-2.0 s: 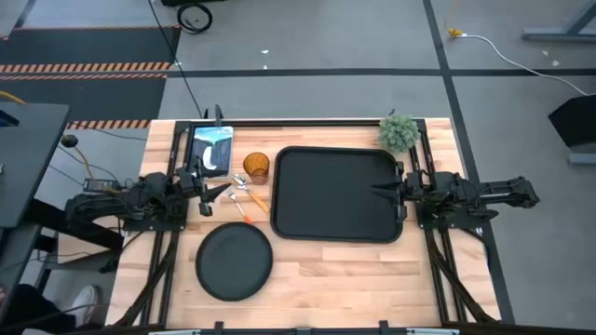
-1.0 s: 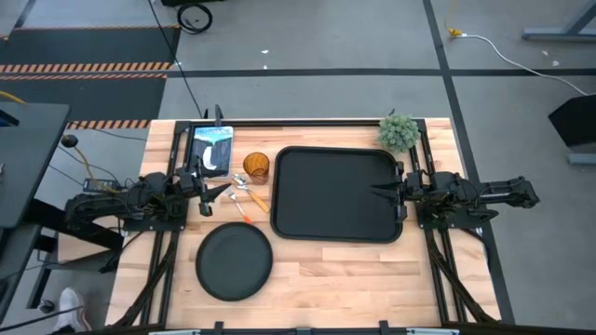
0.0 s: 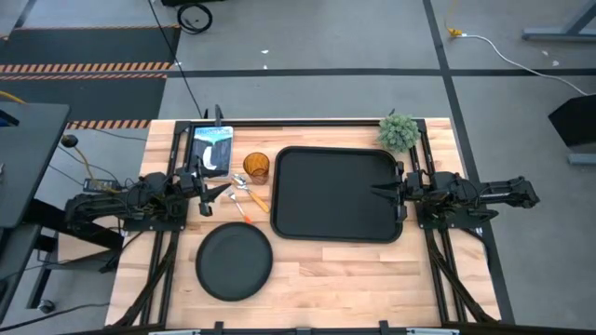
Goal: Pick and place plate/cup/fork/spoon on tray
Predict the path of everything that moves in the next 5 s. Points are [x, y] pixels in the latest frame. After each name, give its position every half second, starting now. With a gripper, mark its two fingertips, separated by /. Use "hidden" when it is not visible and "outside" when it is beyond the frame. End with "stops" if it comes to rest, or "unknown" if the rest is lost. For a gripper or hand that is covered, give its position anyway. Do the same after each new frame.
amber cup: [257, 167] [257, 167] [257, 167] [257, 167] [257, 167] [257, 167] [257, 167] [257, 167] [256, 167] [256, 162] [270, 153]
left gripper: [231, 183]/[228, 172] [227, 174]/[223, 163] [222, 164]/[218, 154] [218, 154]/[212, 145] [234, 155]/[227, 146] [248, 157]/[245, 147] [255, 160]/[259, 149] [253, 163]/[260, 156] [252, 169]/[258, 163] [254, 164]/[257, 162] [266, 156]/[269, 153]

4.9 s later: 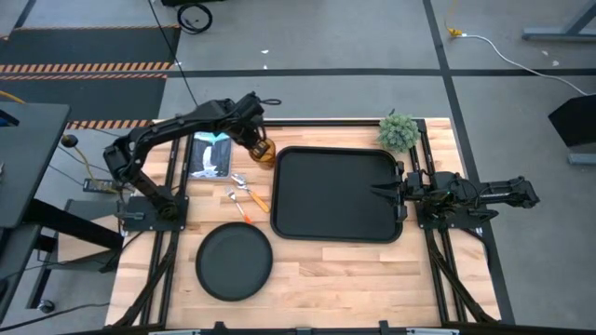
amber cup: [264, 153] [293, 155] stops
left gripper: [260, 155]/[263, 153] [291, 156]/[293, 154] [291, 154]/[293, 152] [290, 154]/[294, 150] [289, 156]/[294, 148] [288, 157]/[294, 146] [257, 186]/[263, 177] [241, 205]/[251, 201] [235, 213]/[244, 212] [224, 226]/[235, 225] [219, 229]/[229, 229]

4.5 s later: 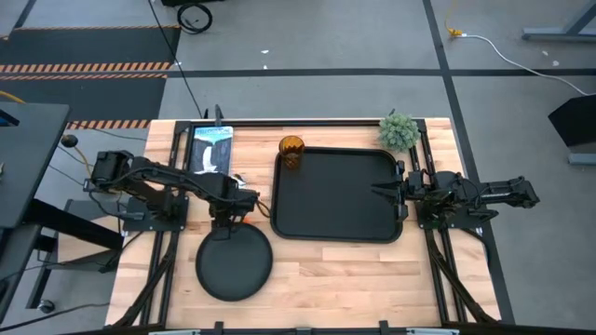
round black plate: [234, 262] [234, 262] [234, 262] [234, 262] [234, 261] [234, 261] [236, 258] [239, 255] [239, 256] [241, 257] [246, 255]
left gripper: [224, 226]/[235, 225] [219, 229]/[229, 229] [213, 233]/[223, 233] [215, 231]/[224, 231] [219, 229]/[227, 231] [222, 228]/[226, 232] [223, 227]/[226, 230] [223, 226]/[226, 229] [223, 226]/[226, 229] [224, 227]/[227, 230] [228, 224]/[231, 227]

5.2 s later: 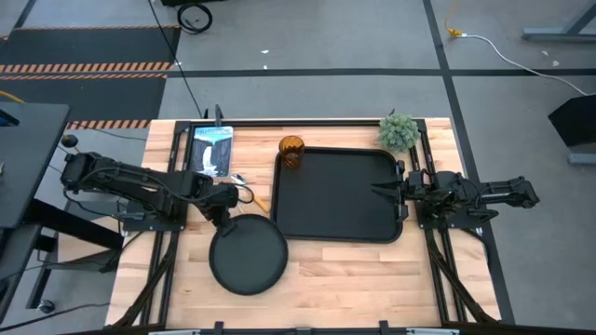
round black plate: [249, 254] [281, 234] [322, 210] [327, 204] [332, 199] [337, 195] stops
left gripper: [230, 222]/[233, 225] [260, 204]/[263, 207] [304, 180]/[306, 182] [310, 176]/[313, 179] [316, 172]/[320, 175] [308, 161]/[316, 161] [286, 149]/[294, 145] [286, 152]/[294, 147] stops

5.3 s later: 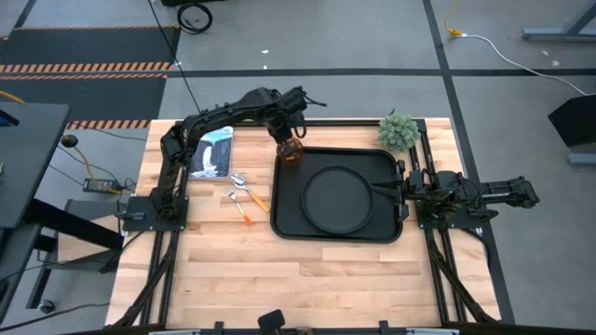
amber cup: [291, 151] [301, 154] [312, 149] [322, 149] [332, 151] [353, 149] [358, 148] [365, 153] [363, 158] [358, 157] [355, 157]
left gripper: [290, 150]/[292, 148] [296, 152]/[299, 150] [305, 146]/[307, 144] [314, 146]/[316, 144] [322, 147]/[325, 145] [341, 144]/[344, 141] [347, 141]/[350, 138] [356, 146]/[358, 143] [355, 152]/[358, 149] [350, 152]/[353, 149] [348, 152]/[351, 149]
right gripper: [371, 184]/[371, 189] [371, 184]/[371, 189] [371, 184]/[371, 189] [372, 182]/[373, 187] [374, 179]/[376, 184] [376, 179]/[378, 185] [382, 187]/[385, 192] [386, 191]/[388, 195] stops

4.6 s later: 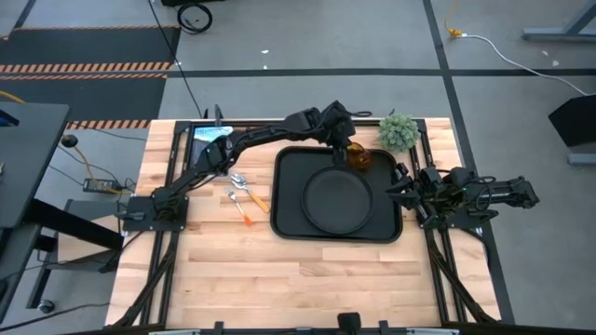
amber cup: [357, 156] [355, 157] [359, 155] [352, 155] [340, 157] [342, 158] [343, 158] [342, 159] [347, 158] [355, 158] [357, 158]
left gripper: [349, 152]/[352, 149] [348, 152]/[351, 149] [352, 148]/[354, 146] [345, 149]/[347, 146] [334, 152]/[337, 149] [335, 153]/[338, 150] [336, 153]/[339, 150] [337, 154]/[340, 151] [342, 154]/[345, 152] [346, 154]/[353, 152] [333, 140]/[340, 135]

